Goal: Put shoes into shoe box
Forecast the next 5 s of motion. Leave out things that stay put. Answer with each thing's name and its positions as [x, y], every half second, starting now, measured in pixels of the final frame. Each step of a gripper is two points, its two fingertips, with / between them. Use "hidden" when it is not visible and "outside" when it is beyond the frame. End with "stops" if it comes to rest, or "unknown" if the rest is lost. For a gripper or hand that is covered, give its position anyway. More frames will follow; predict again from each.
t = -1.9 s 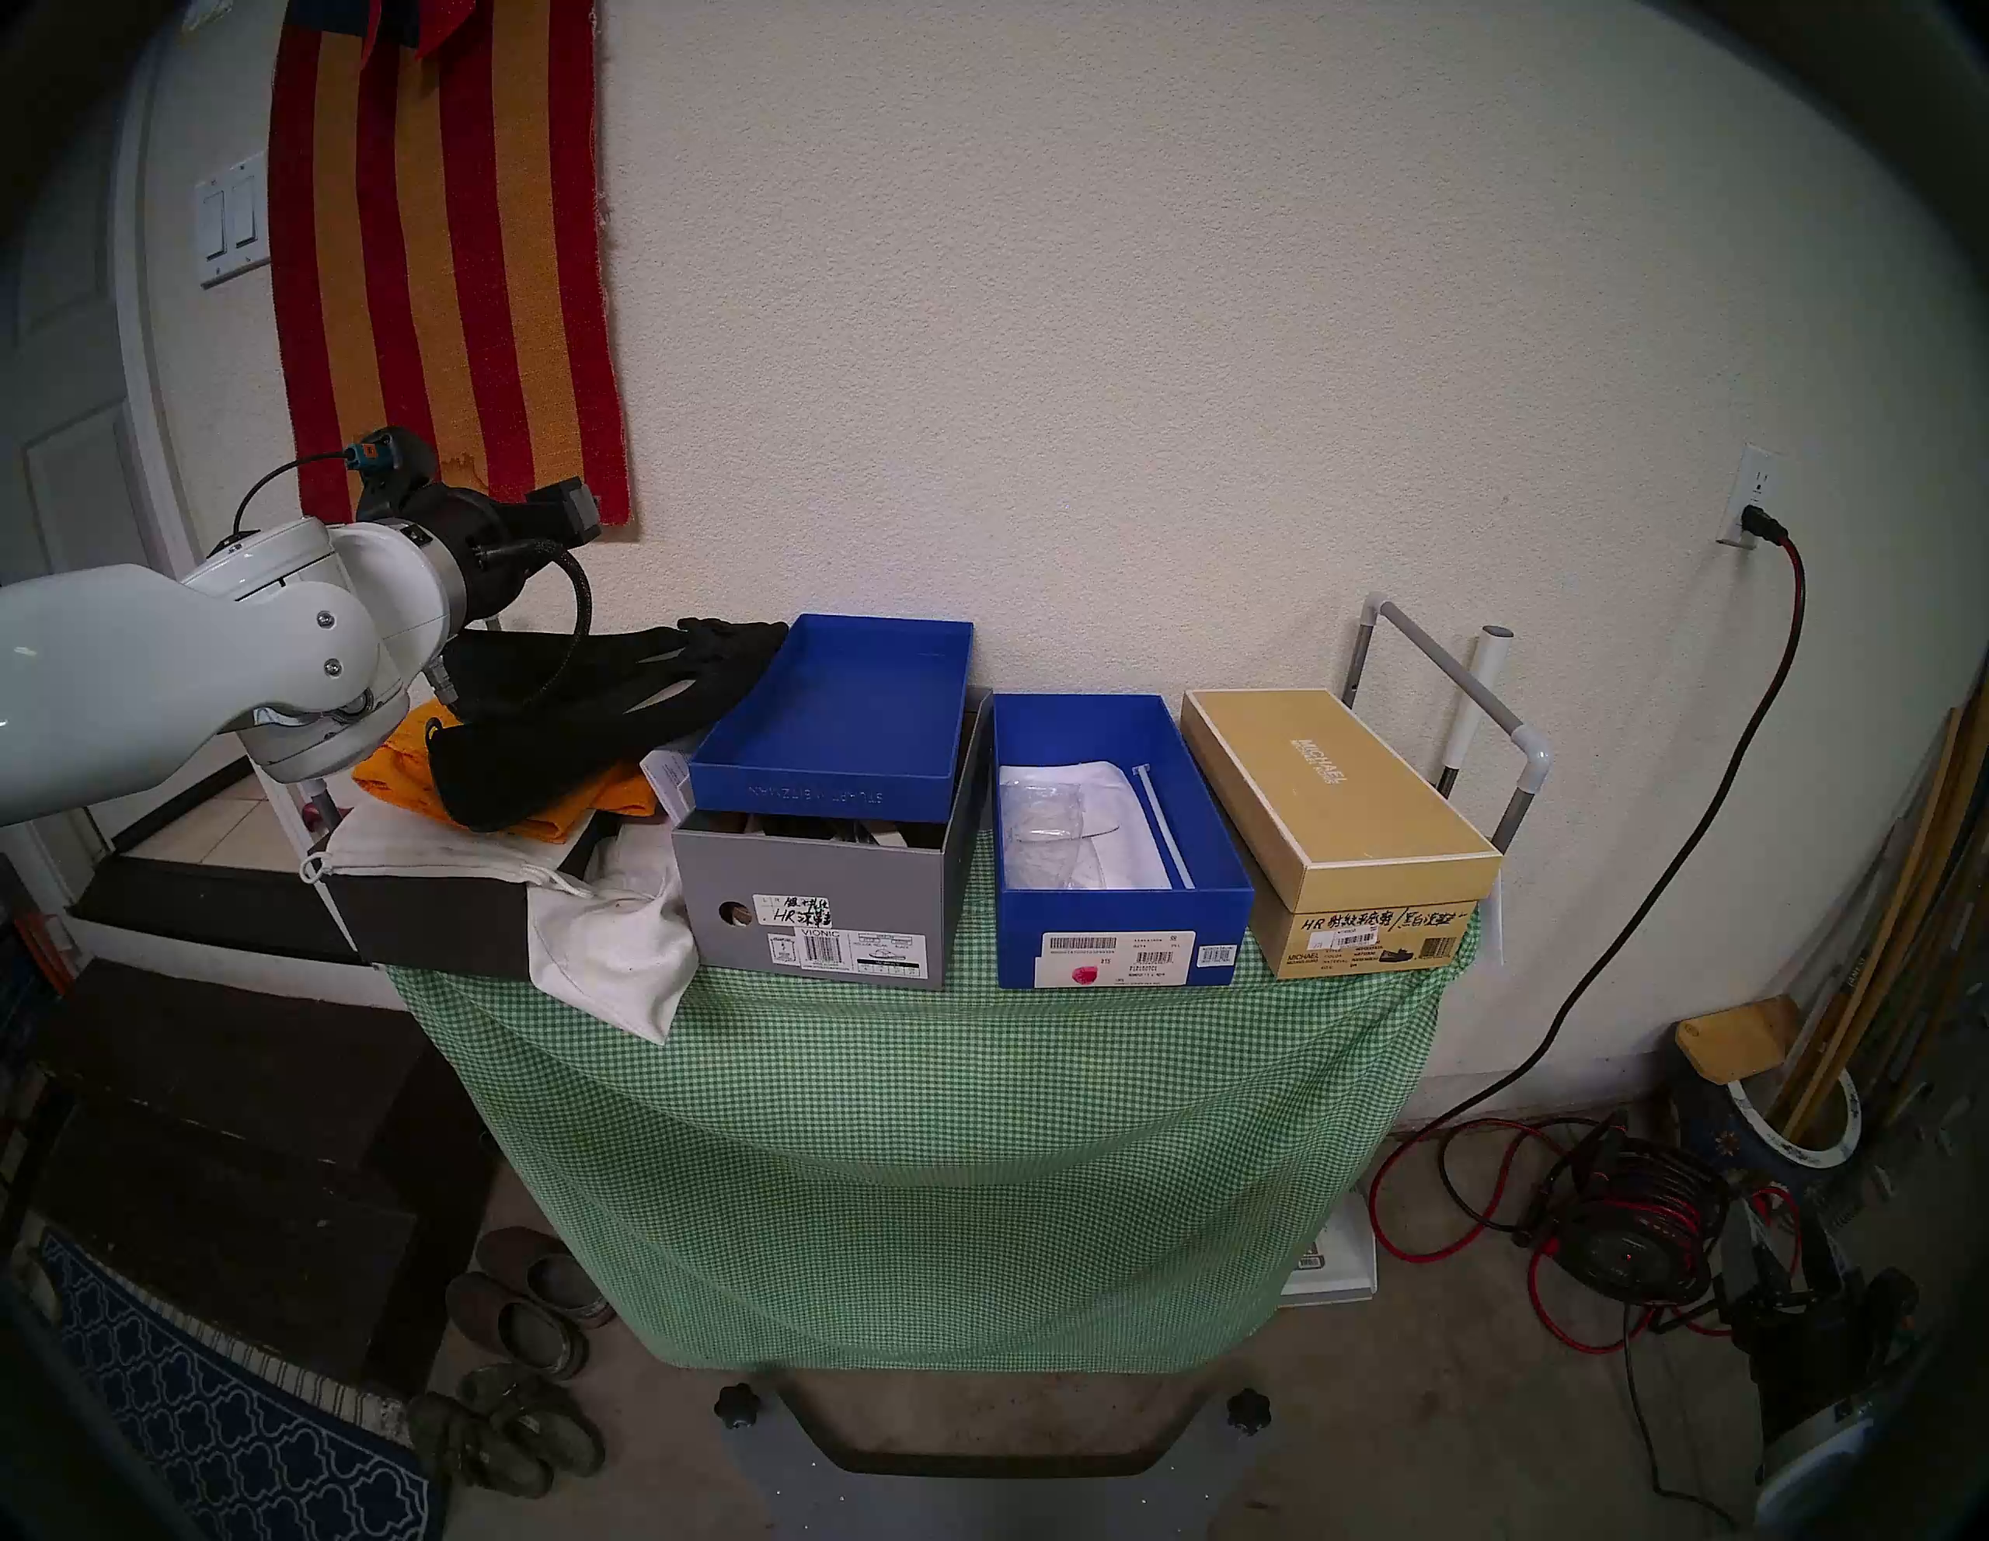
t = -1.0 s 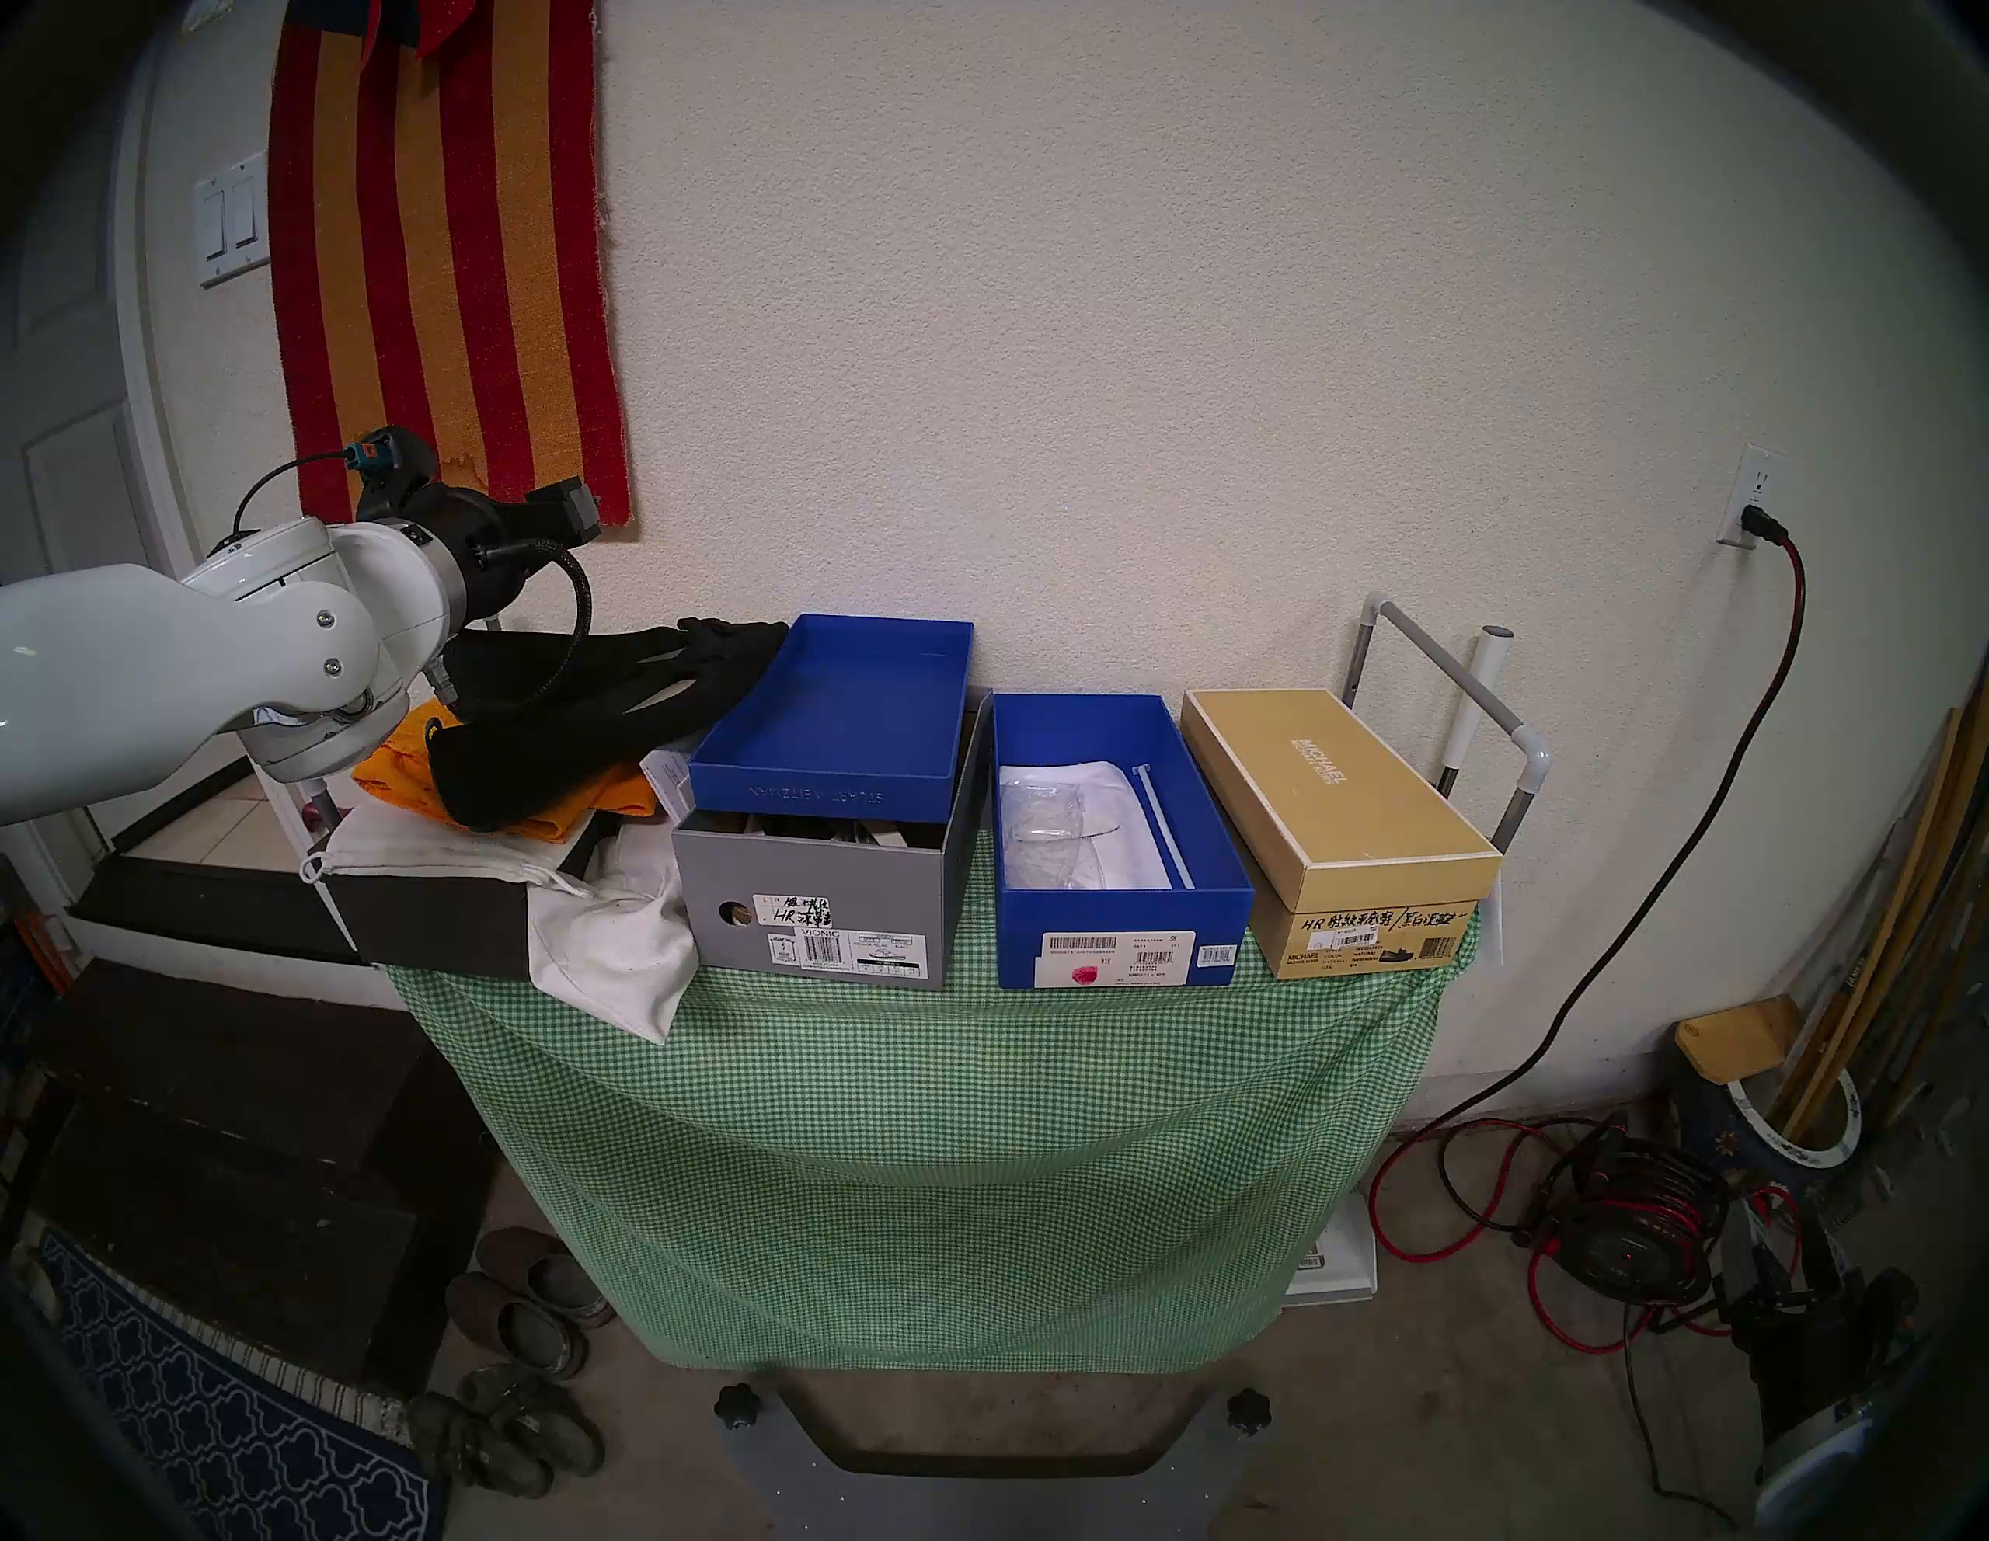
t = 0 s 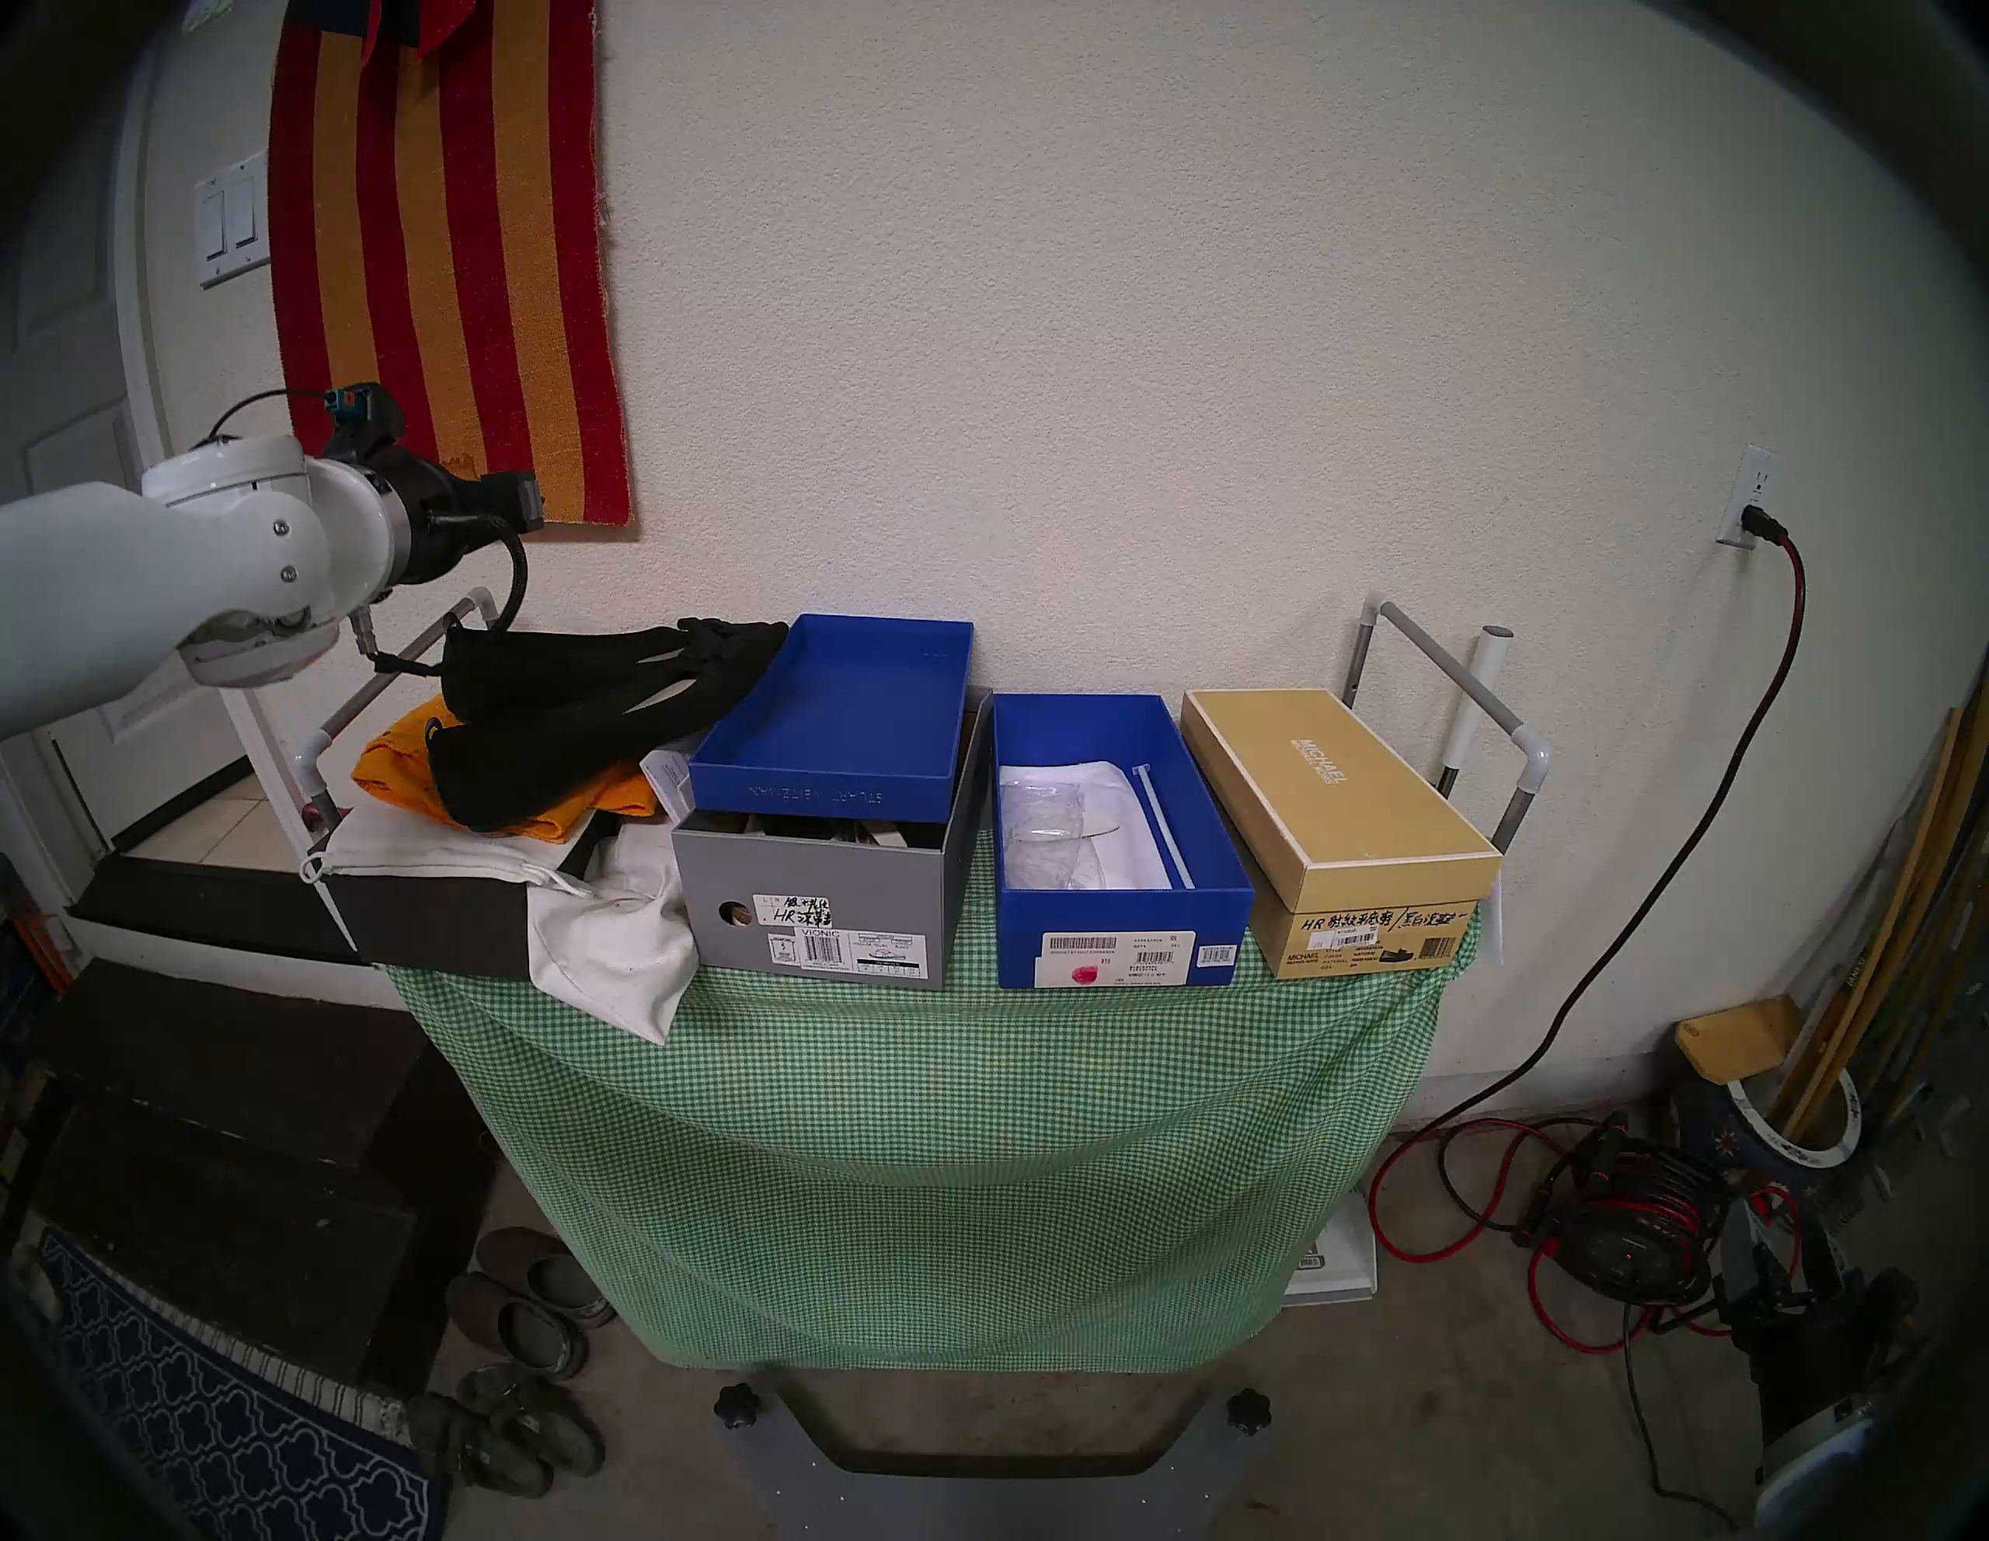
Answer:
black flat shoe with bow: [600, 662] [600, 662] [600, 662] [600, 662] [600, 662] [600, 662] [606, 659] [618, 637] [630, 598] [641, 520] [652, 422]
robot's left gripper: [433, 509]/[532, 497] [455, 524]/[549, 523] [467, 507]/[550, 536] [542, 519]/[613, 567] [592, 576]/[648, 629] [595, 599]/[645, 651] [653, 641]/[656, 645] [664, 600]/[666, 602] [635, 532]/[637, 534] [652, 464]/[655, 466] [634, 340]/[637, 340]

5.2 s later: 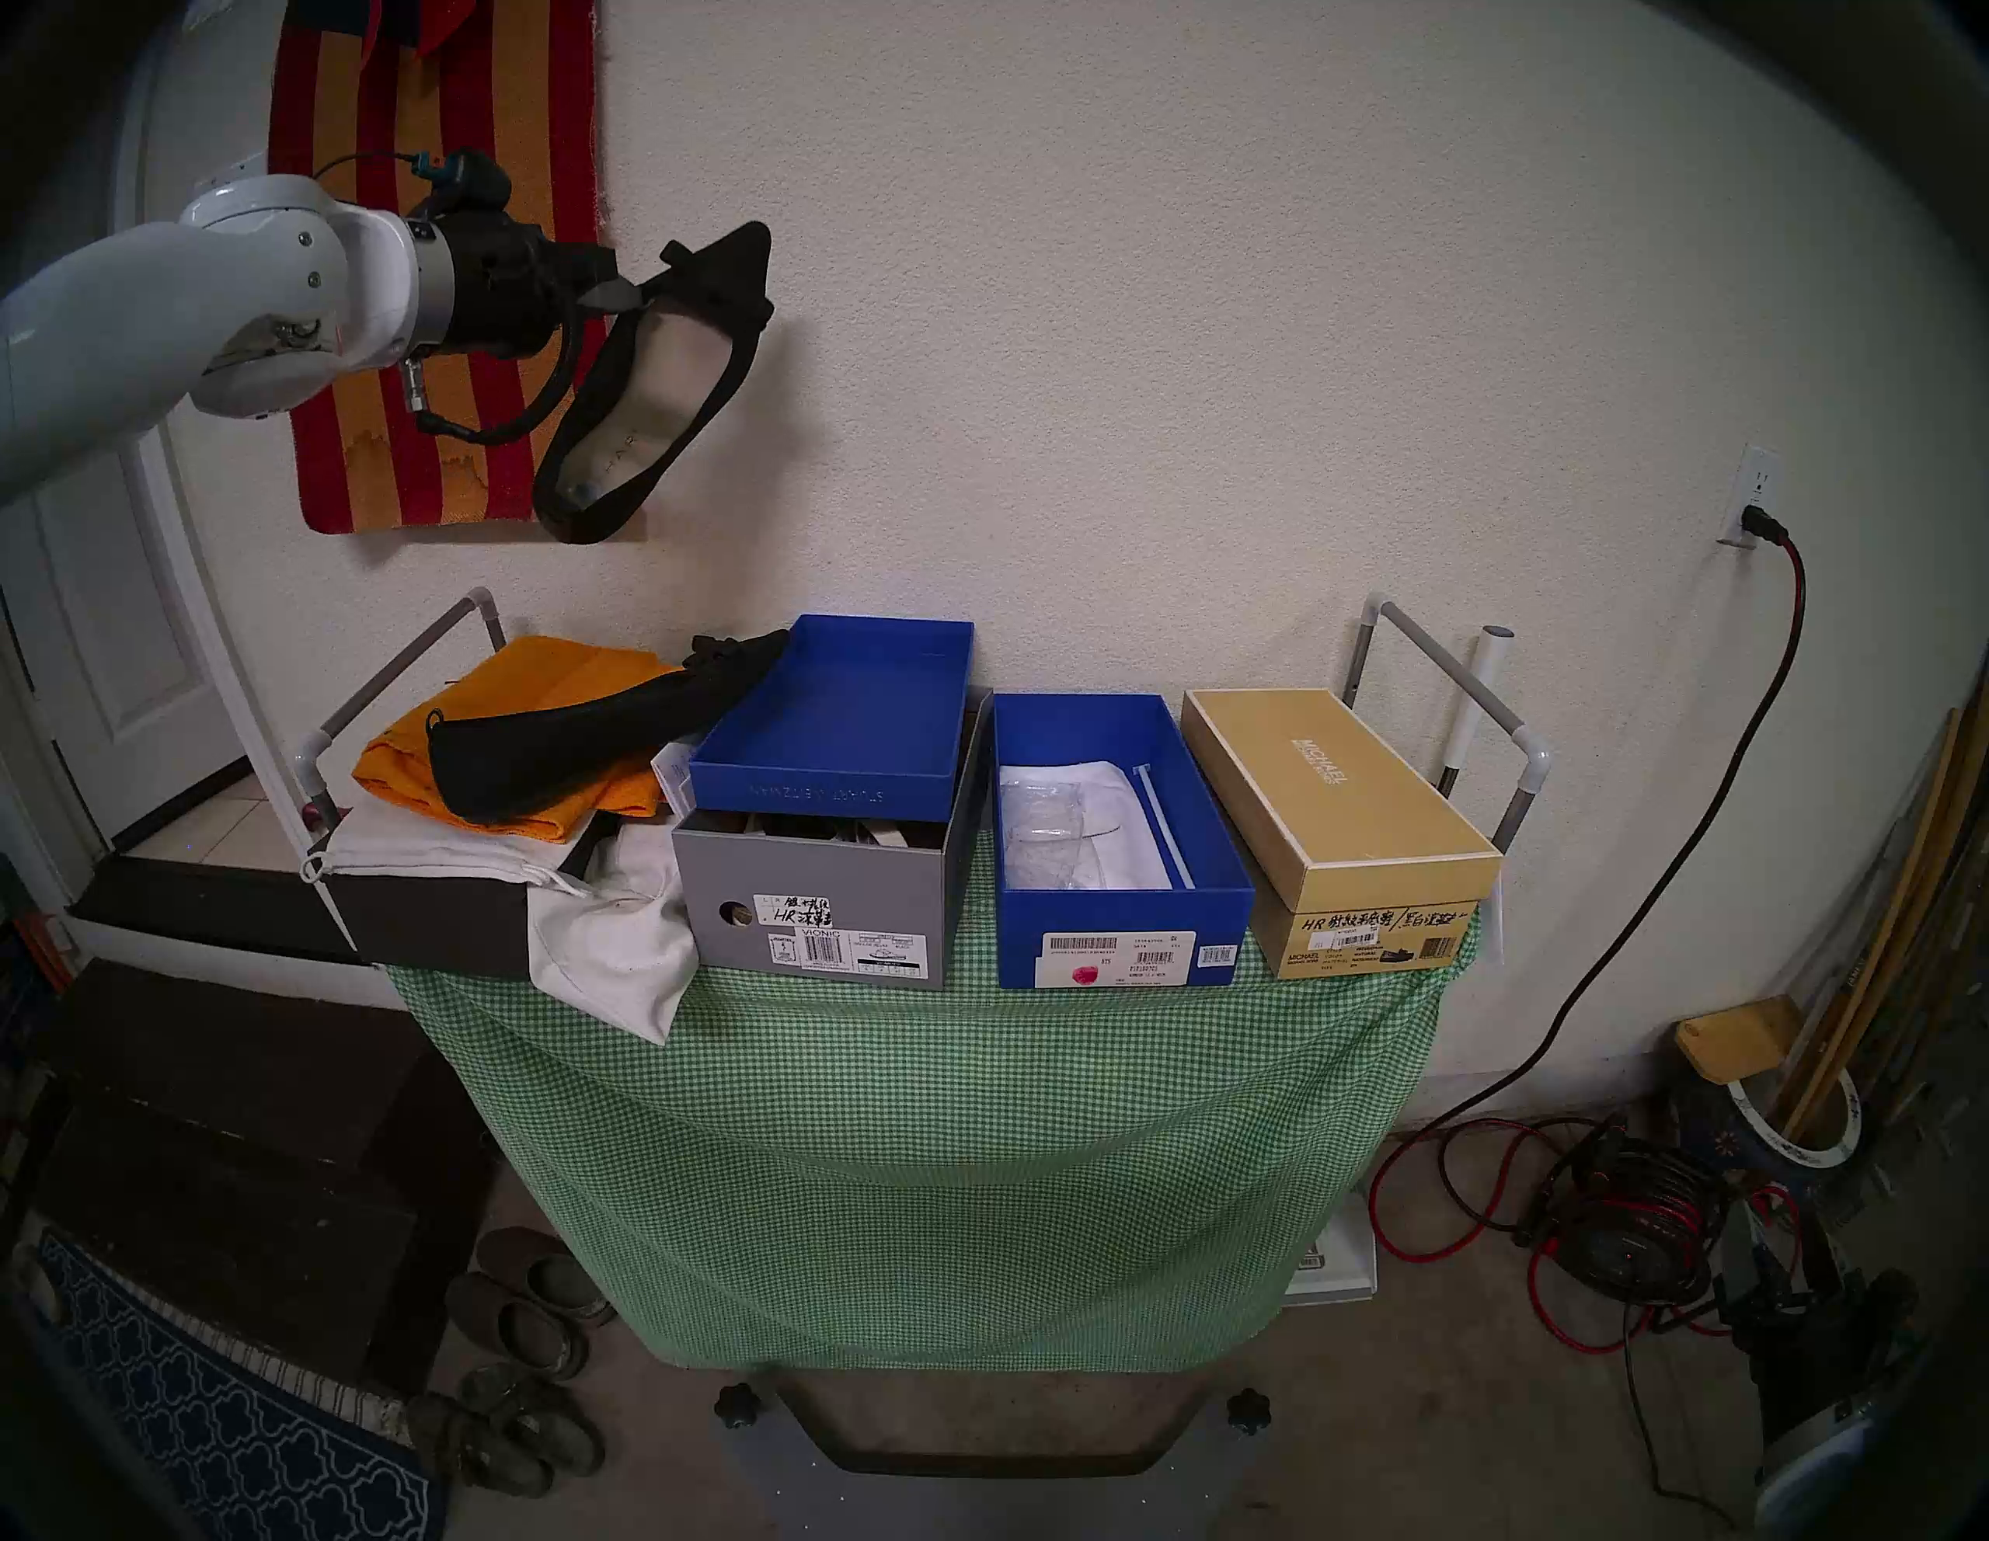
black flat shoe with bow: [656, 382] [725, 408] [794, 435] [890, 443] [971, 448] [994, 503] [992, 525] [986, 513] stops
robot's left gripper: [639, 299]/[642, 298] [677, 260]/[680, 258] [759, 345]/[764, 342] [872, 342]/[876, 340] [962, 342]/[966, 339] [983, 412]/[987, 409] [980, 432]/[984, 429] [974, 416]/[978, 413] stops
robot's right gripper: [1759, 1204]/[1723, 1194] [1759, 1204]/[1723, 1194] [1759, 1204]/[1723, 1194] [1759, 1204]/[1723, 1194] [1759, 1204]/[1723, 1194] [1759, 1204]/[1723, 1194] [1759, 1204]/[1723, 1194] [1759, 1204]/[1723, 1194] [1759, 1204]/[1723, 1194] [1711, 1218]/[1637, 1226] [1717, 1104]/[1625, 1130]

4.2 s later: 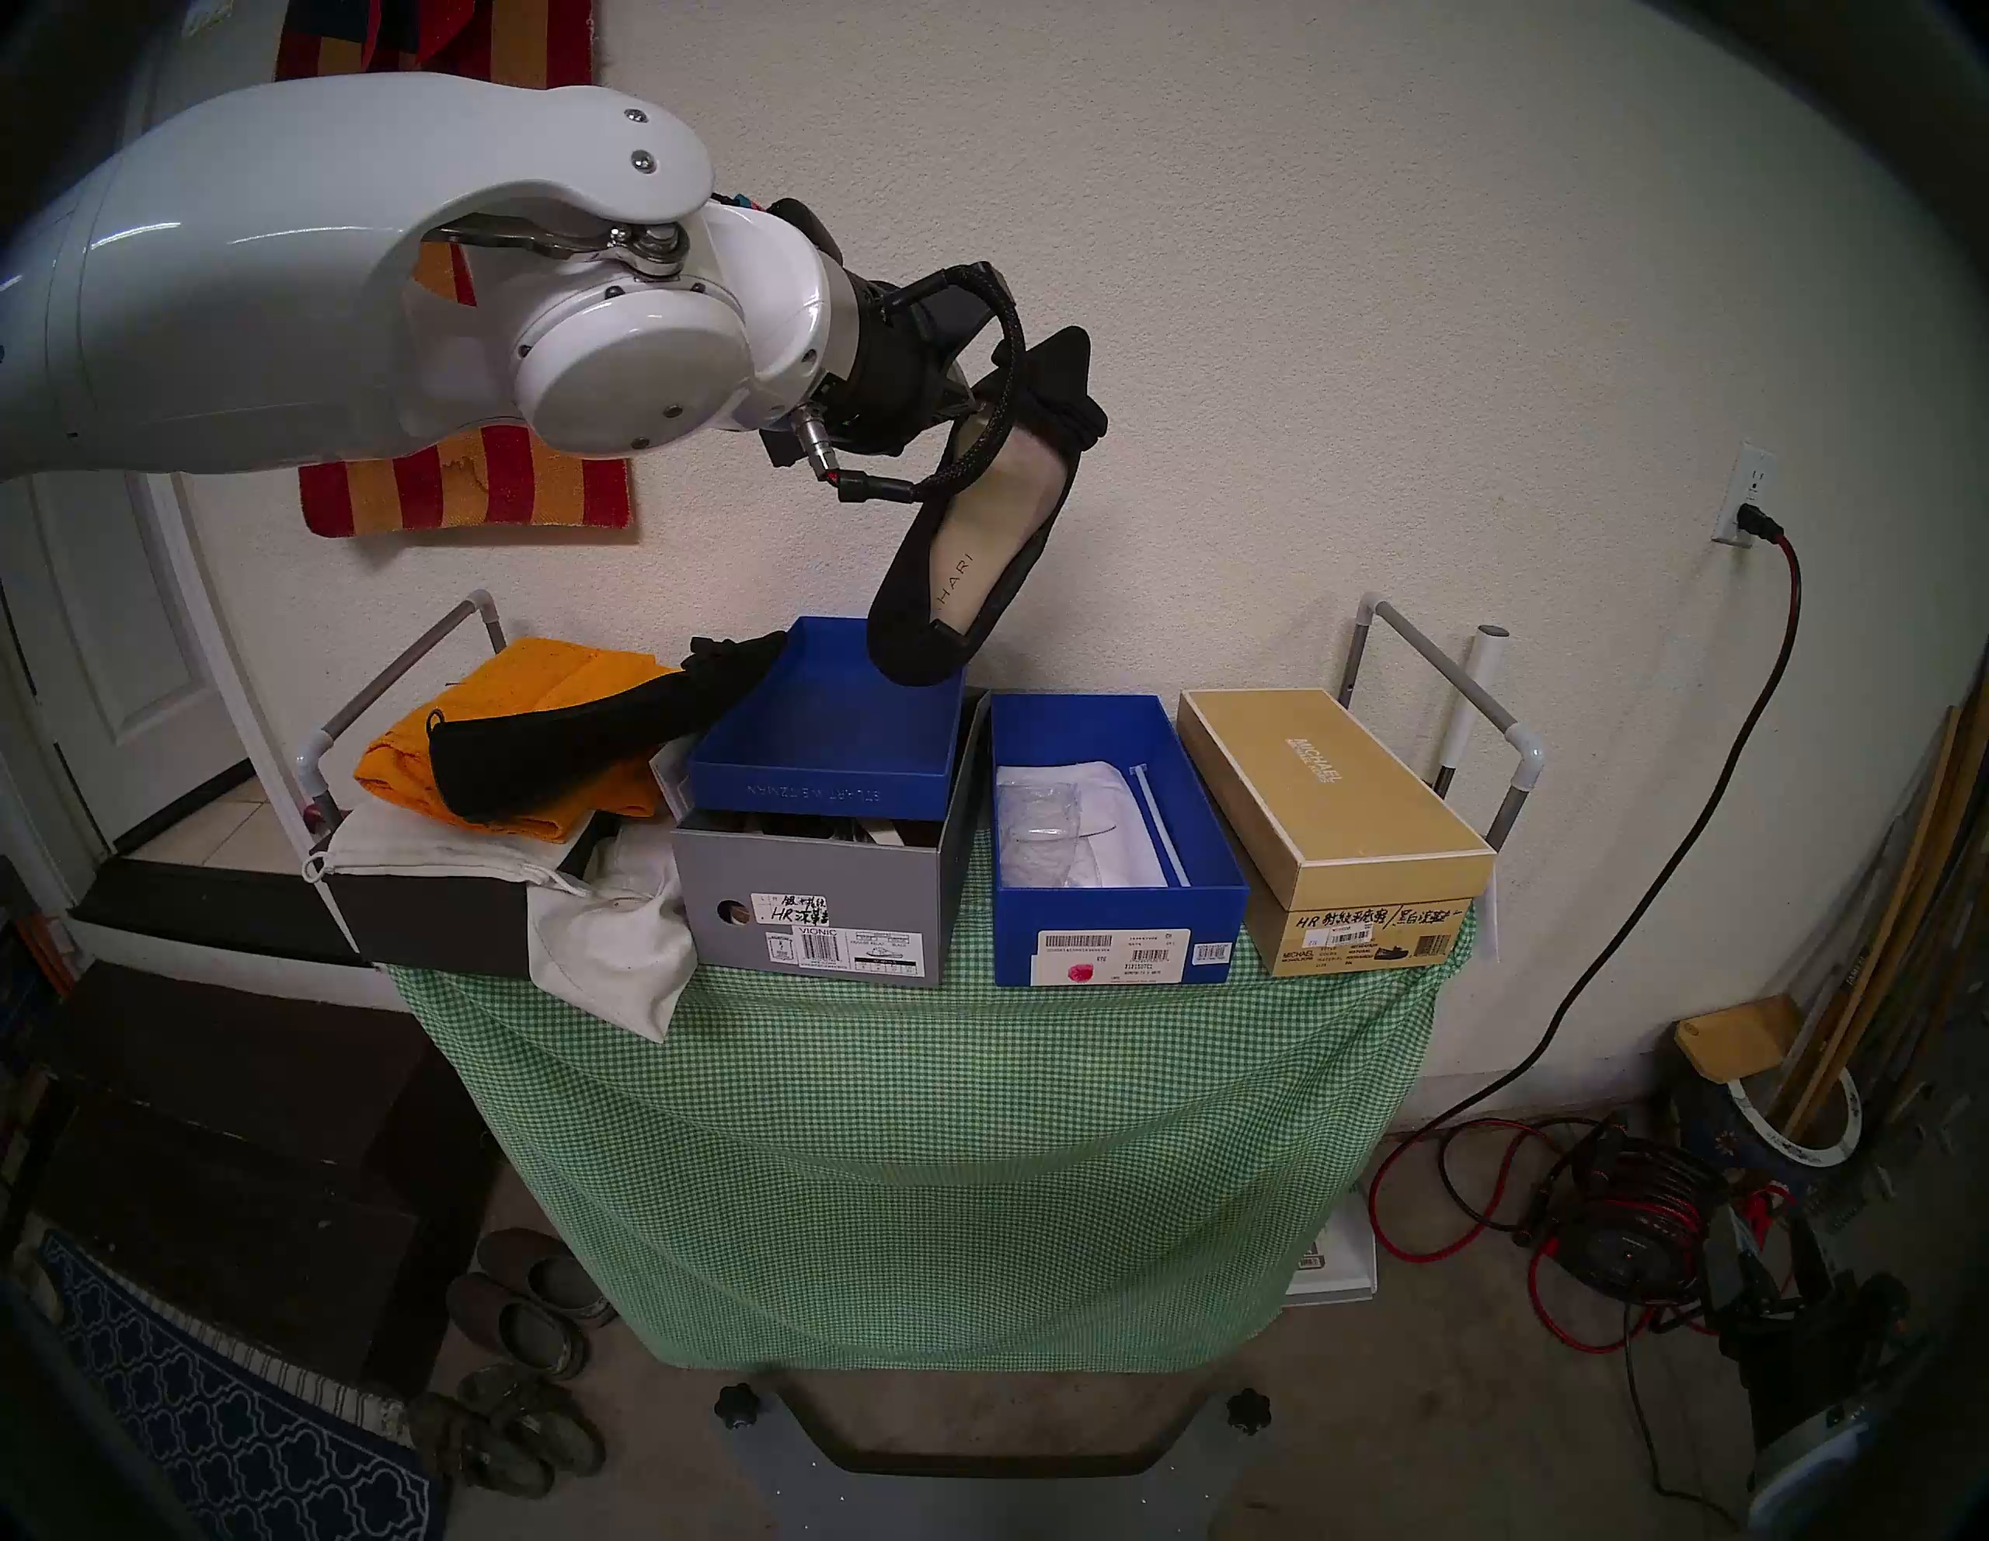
robot's right gripper: [1756, 1207]/[1714, 1198] [1697, 1186]/[1611, 1206] [1729, 1041]/[1637, 1067] [1705, 894]/[1621, 917] [1582, 802]/[1500, 836] [1428, 758]/[1345, 812] [1321, 726]/[1238, 777] [1265, 671]/[1186, 696] [1201, 620]/[1120, 615] [1157, 555]/[1066, 519] [1148, 588]/[1063, 542]

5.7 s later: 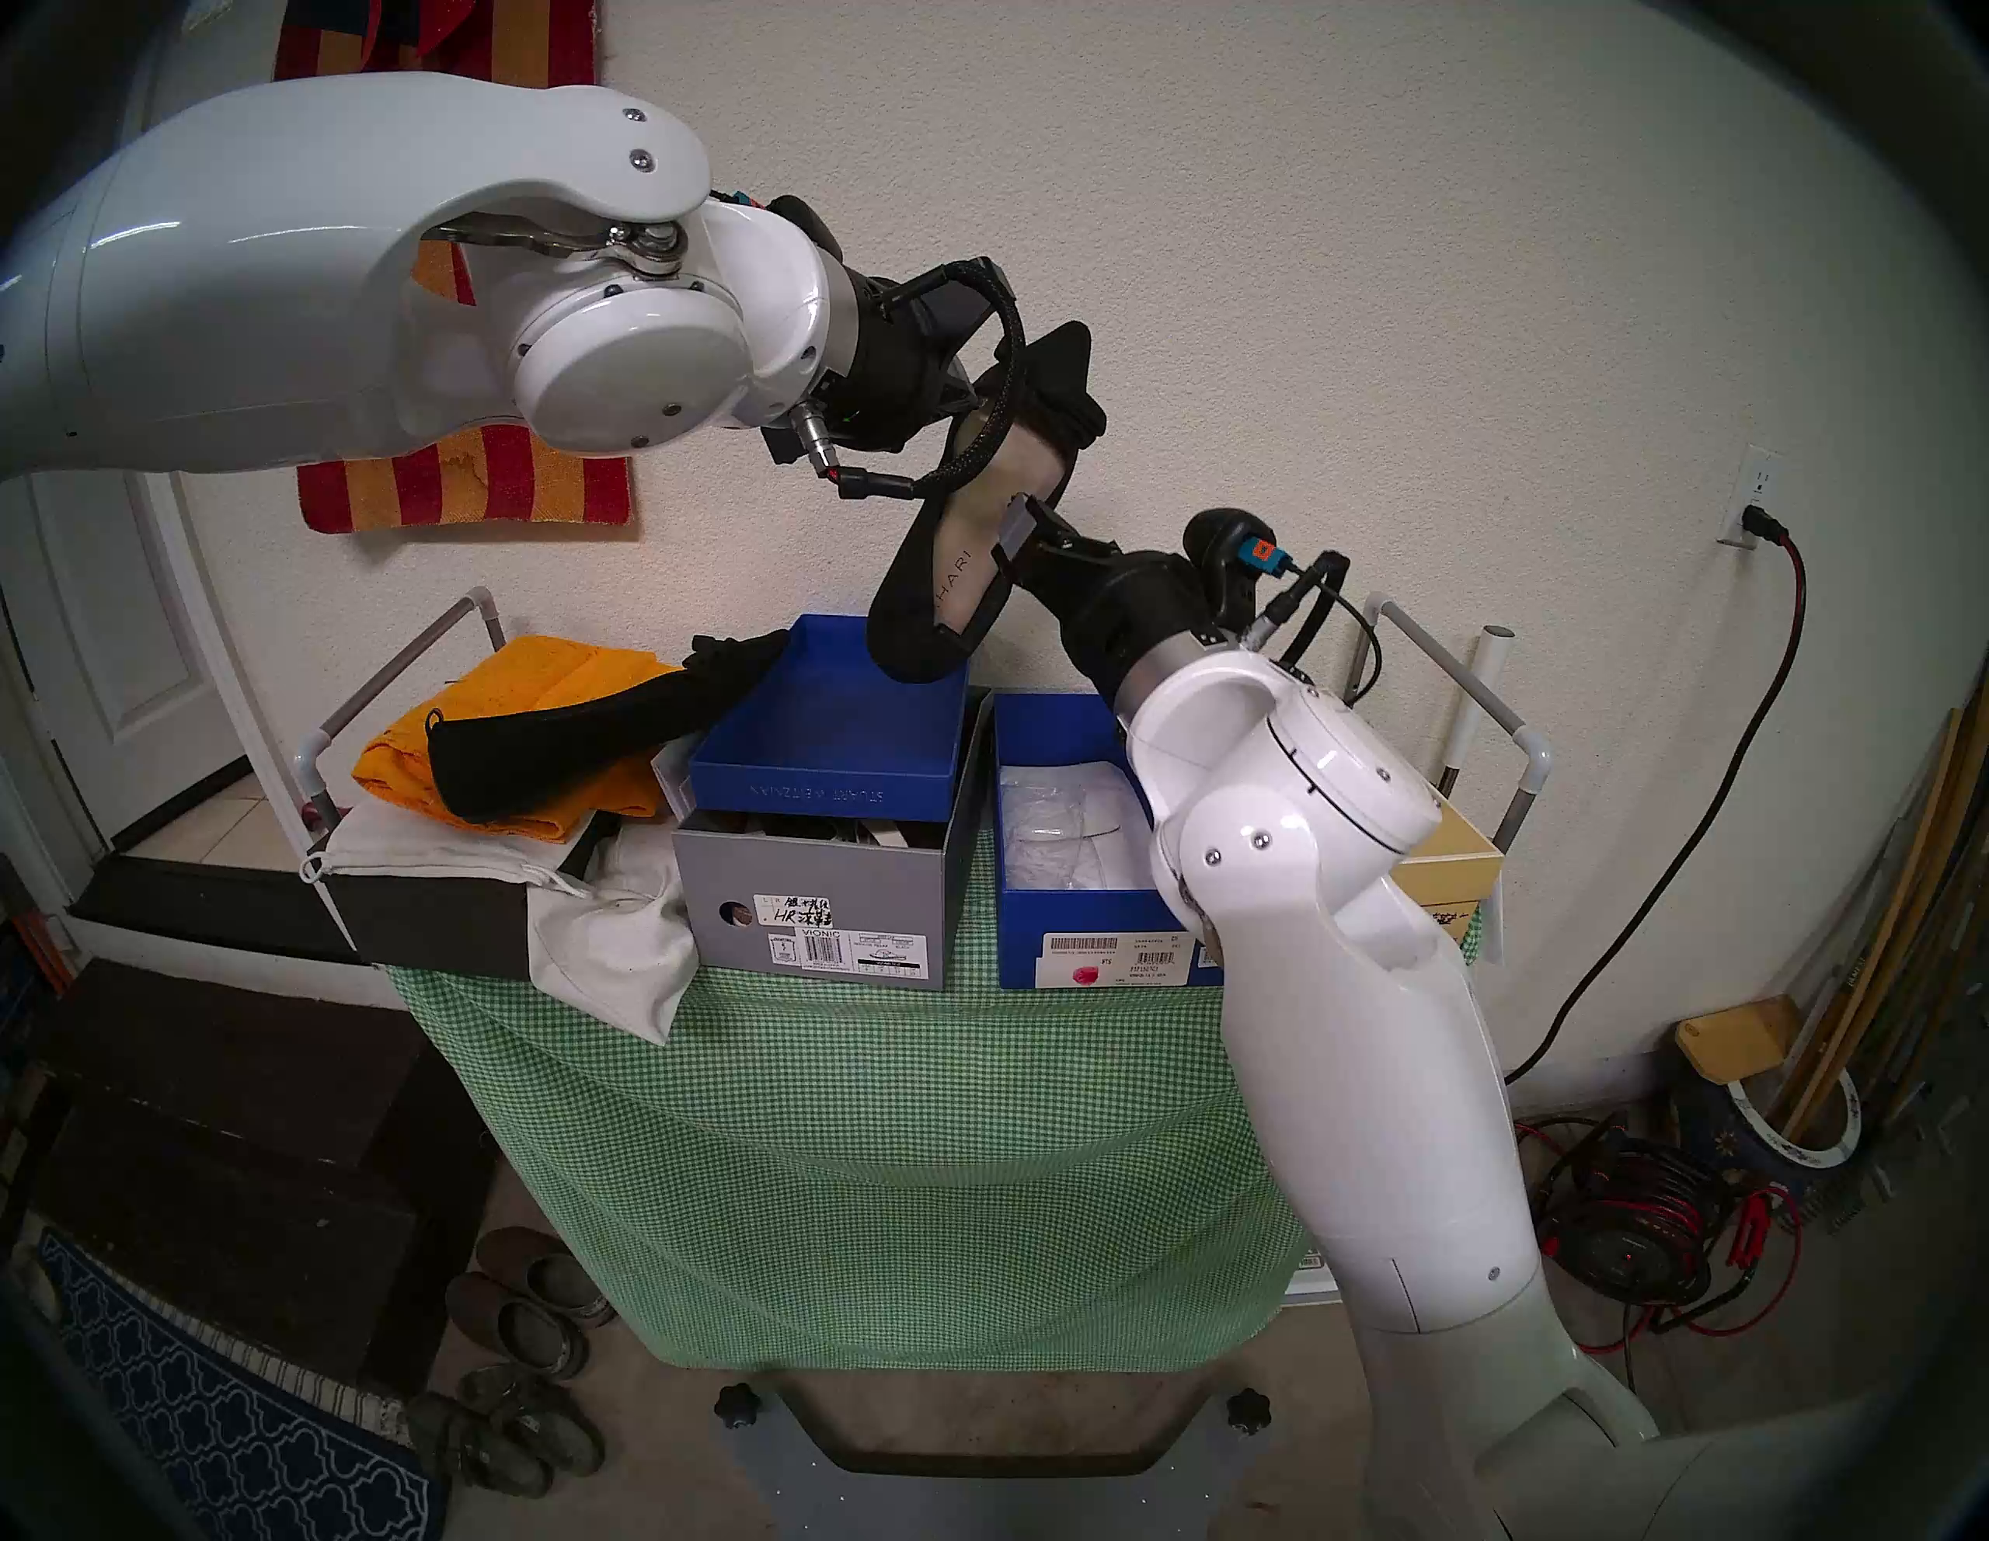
black flat shoe with bow: [985, 506] [992, 512] [1000, 518] [1008, 534] [1019, 565] [1055, 548] [1090, 531] [1127, 615] [1132, 721] [1114, 738] [1092, 756]
robot's left gripper: [976, 408]/[980, 405] [975, 410]/[978, 408] [976, 413]/[979, 411] [978, 418]/[982, 415] [920, 464]/[1028, 402] [897, 448]/[1011, 395] [890, 434]/[1008, 386] [884, 427]/[1003, 380] [874, 422]/[994, 377] [721, 491]/[845, 457] [625, 470]/[753, 430]
robot's right gripper: [1100, 557]/[1012, 505] [1088, 516]/[996, 463] [1059, 498]/[1043, 488] [1049, 500]/[1046, 498] [1068, 519]/[1065, 518] [1107, 486]/[1104, 484] [1162, 444]/[1159, 442] [1150, 521]/[1146, 520] [1193, 669]/[1189, 668] [1154, 683]/[1150, 682] [1155, 702]/[1152, 701]

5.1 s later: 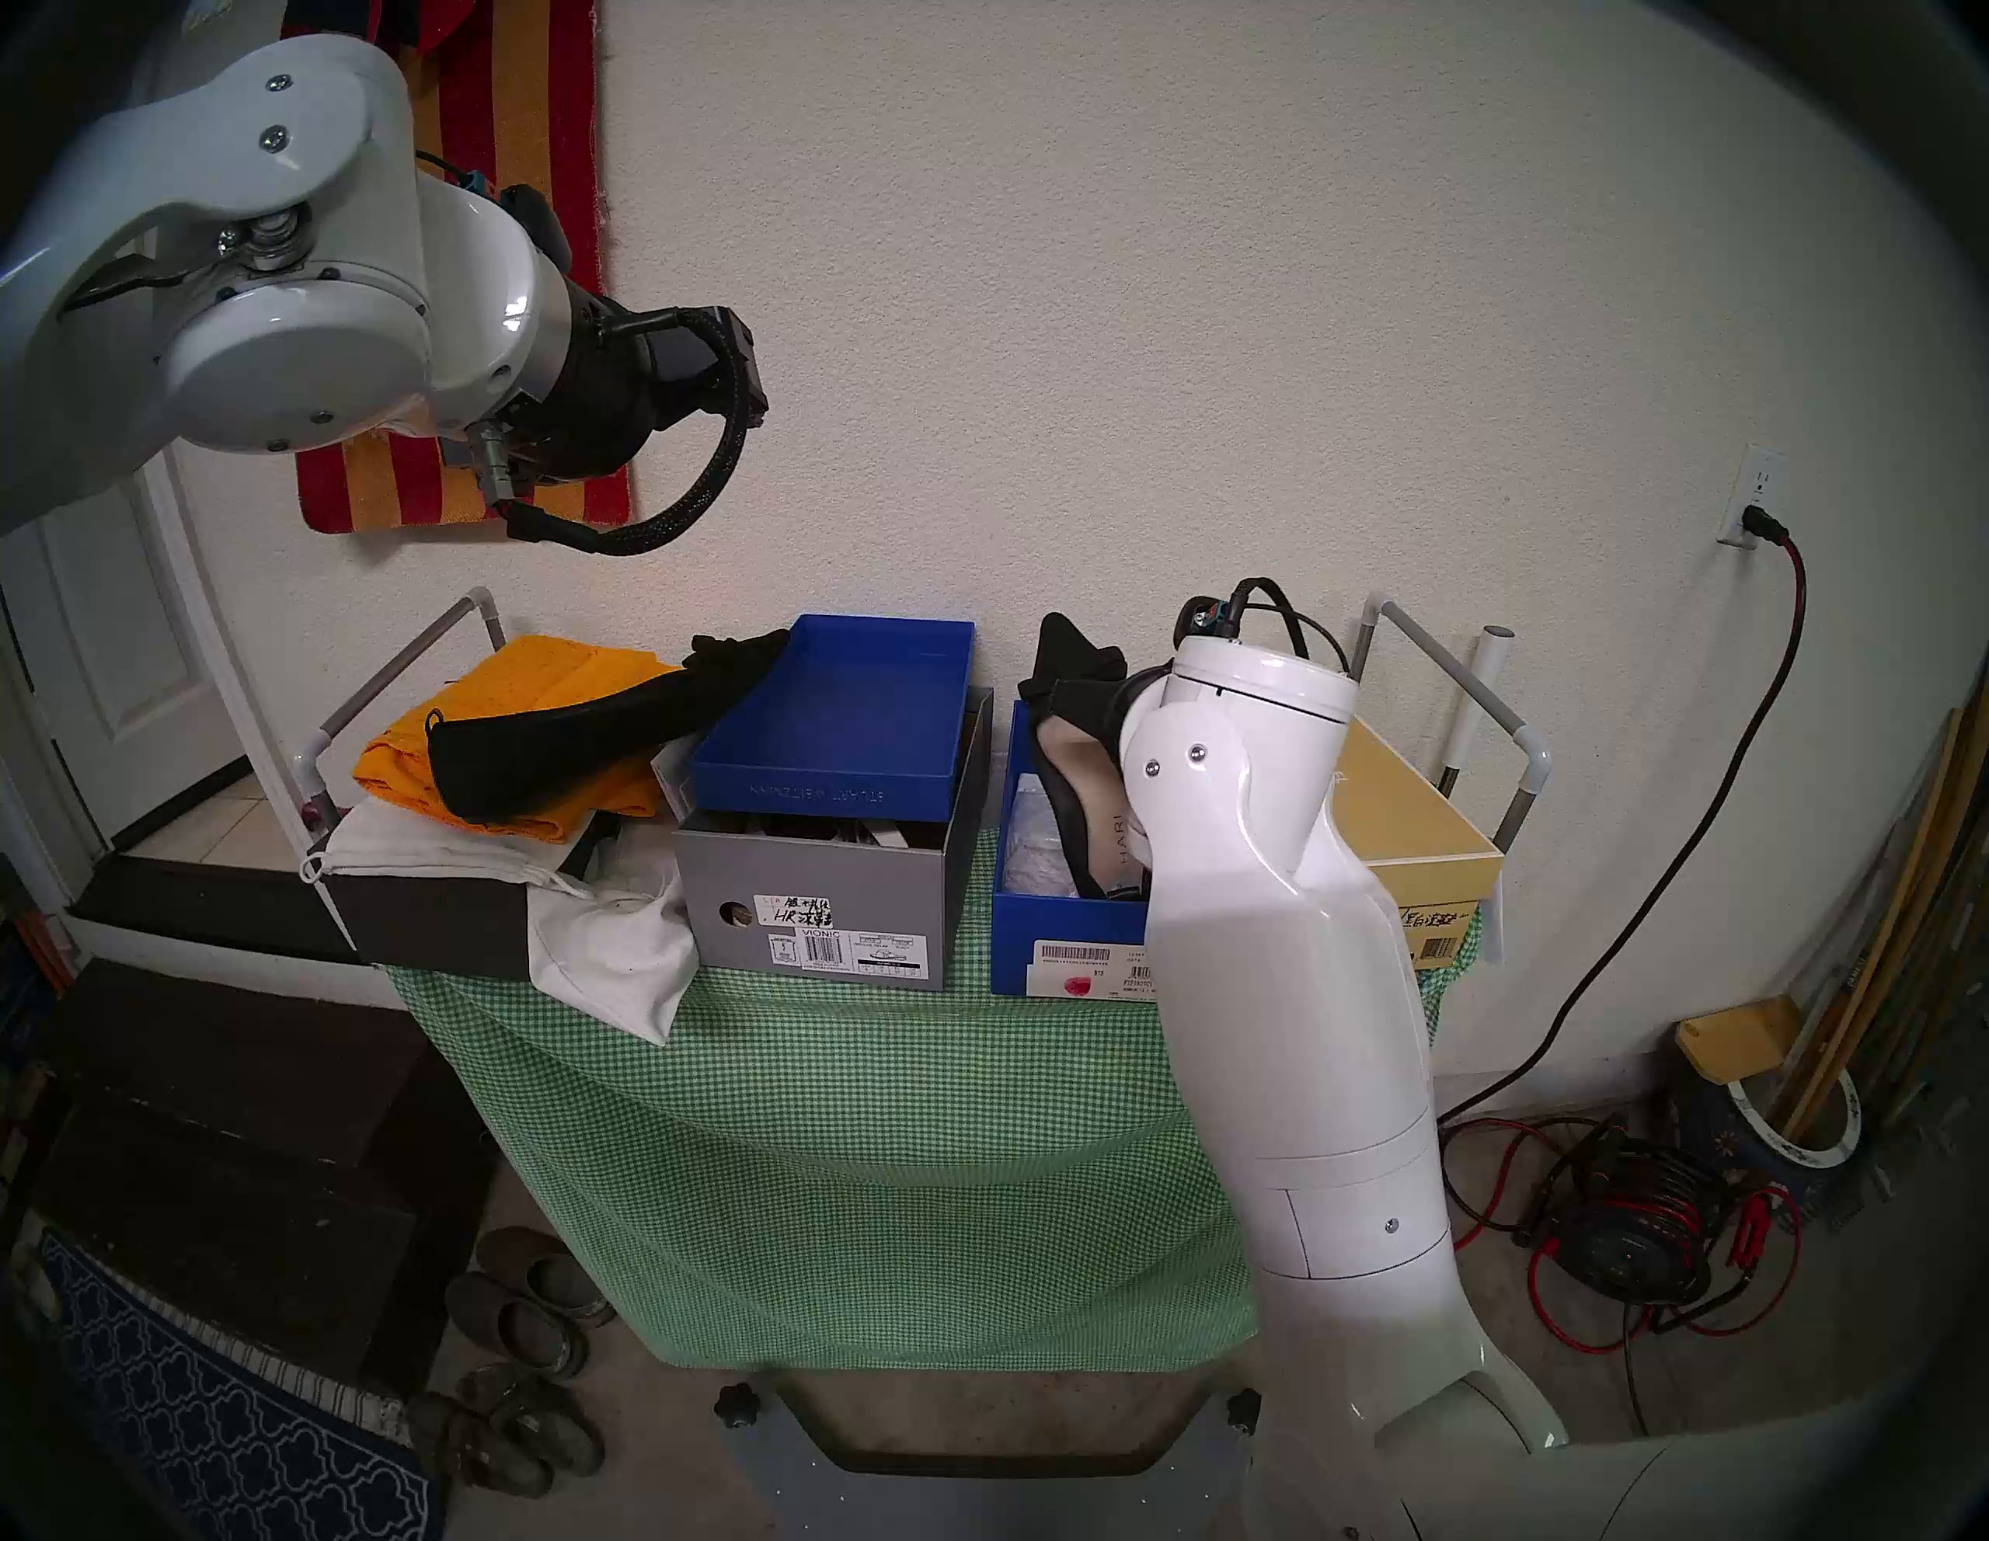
black flat shoe with bow: [1088, 761] [1100, 786] [1108, 797] [1116, 808] hidden hidden hidden [1134, 845] stops
blue shoe box: [1113, 854] [1113, 861] [1113, 859] [1113, 858] [1127, 862] [1150, 870] stops
robot's left gripper: [619, 466]/[747, 425] [605, 449]/[735, 406] [607, 445]/[736, 400] [608, 442]/[738, 397] [608, 439]/[738, 394] [608, 437]/[738, 393] [609, 438]/[738, 394] [609, 439]/[739, 394] [586, 422]/[716, 377] [531, 490]/[655, 432] [560, 586]/[664, 523]
robot's right gripper: [1141, 709]/[1138, 708] [1152, 745]/[1148, 744] [1172, 780]/[1168, 779] [1170, 770]/[1167, 769] [1194, 771]/[1103, 743] [1218, 698]/[1114, 673] [1275, 607]/[1163, 585] [1376, 514]/[1259, 487] [1480, 460]/[1363, 422] [1502, 437]/[1389, 392] [1495, 433]/[1382, 387]

